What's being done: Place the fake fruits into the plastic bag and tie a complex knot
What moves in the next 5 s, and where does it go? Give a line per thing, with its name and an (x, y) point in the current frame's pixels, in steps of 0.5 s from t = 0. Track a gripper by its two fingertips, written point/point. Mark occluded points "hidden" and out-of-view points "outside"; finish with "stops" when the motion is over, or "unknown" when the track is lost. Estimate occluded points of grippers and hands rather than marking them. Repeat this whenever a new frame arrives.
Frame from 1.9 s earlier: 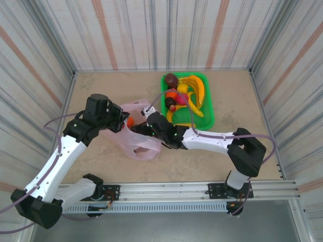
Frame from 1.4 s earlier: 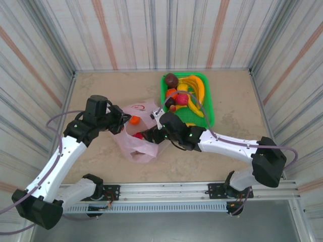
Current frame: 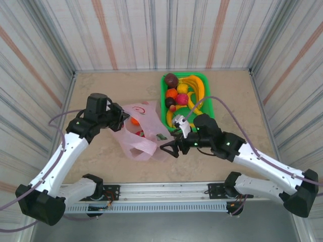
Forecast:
pinkish-red apple: (182, 99) (182, 99) (182, 99) hidden hidden hidden hidden (180, 103) (160, 115) (140, 128) (128, 131)
robot's left gripper: (130, 114)/(130, 114) (122, 113)/(122, 113) (125, 114)/(125, 114) (125, 114)/(125, 114) (125, 114)/(125, 114) (125, 114)/(125, 114) (125, 114)/(125, 114) (128, 115)/(128, 115) (130, 117)/(130, 117) (131, 118)/(131, 118) (124, 117)/(124, 117)
robot's right gripper: (161, 148)/(170, 135) (172, 117)/(187, 112) (177, 101)/(191, 94) (177, 102)/(187, 93) (178, 104)/(186, 97) (179, 100)/(186, 93) (181, 96)/(190, 90) (175, 111)/(185, 106) (150, 137)/(158, 131) (130, 139)/(139, 133) (119, 135)/(128, 130)

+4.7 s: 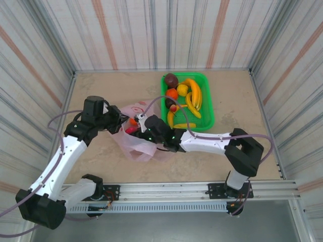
pinkish-red apple: (132, 133) (125, 131) (130, 147) (133, 151) stops
robot's left gripper: (129, 117)/(129, 117) (123, 118)/(123, 118) (123, 118)/(123, 118) (123, 118)/(123, 118) (122, 119)/(122, 119) stops
robot's right gripper: (126, 137)/(134, 132) (117, 135)/(126, 132) (115, 137)/(127, 132) (116, 136)/(129, 131) (122, 137)/(135, 131) (138, 133)/(154, 126) (167, 115)/(184, 113) (171, 105)/(186, 107) (169, 104)/(178, 106) (169, 107)/(176, 109) (170, 107)/(176, 108)

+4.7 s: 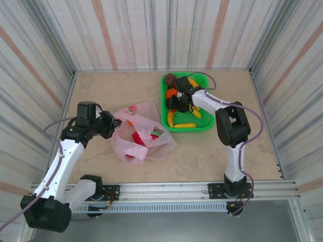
small red-yellow fruit: (173, 109) (175, 107) hidden hidden hidden hidden hidden (123, 136) stops
robot's left gripper: (121, 122)/(121, 122) (121, 122)/(121, 122) (121, 122)/(121, 122) (122, 127)/(122, 127) (121, 130)/(121, 130) (121, 129)/(121, 129) (120, 124)/(120, 124) (120, 124)/(120, 124) (120, 124)/(120, 124) (120, 123)/(120, 123) (122, 122)/(122, 122)
robot's right gripper: (170, 107)/(175, 109) (171, 105)/(177, 107) (173, 105)/(179, 106) (159, 123)/(166, 122) (137, 144)/(143, 141) (126, 138)/(132, 134) (120, 129)/(126, 126) (119, 130)/(127, 125) (120, 130)/(128, 125) (125, 138)/(135, 130) (137, 136)/(148, 128)

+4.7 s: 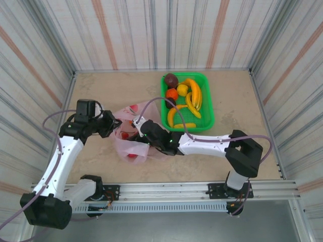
large dark red fruit: (171, 80) (171, 80) (171, 80) (171, 80) (171, 80) (171, 80) (170, 80) (170, 80) (171, 78) (173, 83) (173, 98)
robot's right gripper: (128, 139)/(139, 130) (141, 134)/(153, 126) (160, 109)/(175, 104) (170, 92)/(186, 86) (167, 88)/(180, 79) (164, 84)/(176, 74) (165, 87)/(175, 78) (166, 86)/(174, 79) (167, 83)/(176, 76) (169, 85)/(179, 76) (168, 105)/(179, 95)

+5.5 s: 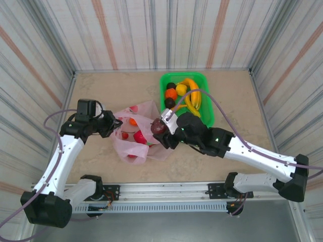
small red-yellow fruit: (125, 136) (125, 136) (125, 136) hidden hidden hidden (123, 129) stops
large dark red fruit: (159, 127) (146, 133) (132, 133) (127, 132) (127, 132) (126, 134) stops
robot's right gripper: (155, 136)/(164, 124) (141, 142)/(150, 131) (127, 142)/(136, 132) (124, 140)/(133, 131) (122, 139)/(131, 132) (120, 140)/(132, 131) (121, 139)/(133, 130) (124, 138)/(137, 128) (140, 140)/(153, 130) (153, 133)/(168, 125) (169, 115)/(187, 111)

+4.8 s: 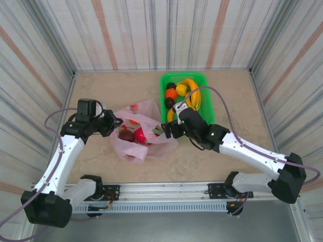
dark purple plum: (170, 103) (170, 103) (170, 103) (170, 103) (169, 103) (170, 103) (172, 102) (174, 99) (169, 119) (155, 123) (139, 126)
robot's right gripper: (162, 125)/(179, 119) (170, 110)/(186, 106) (170, 106)/(186, 103) (166, 104)/(178, 101) (165, 103)/(176, 101) (166, 106)/(176, 104) (168, 105)/(176, 103) (170, 100)/(179, 98) (165, 122)/(175, 118) (142, 142)/(150, 137) (124, 138)/(132, 132)

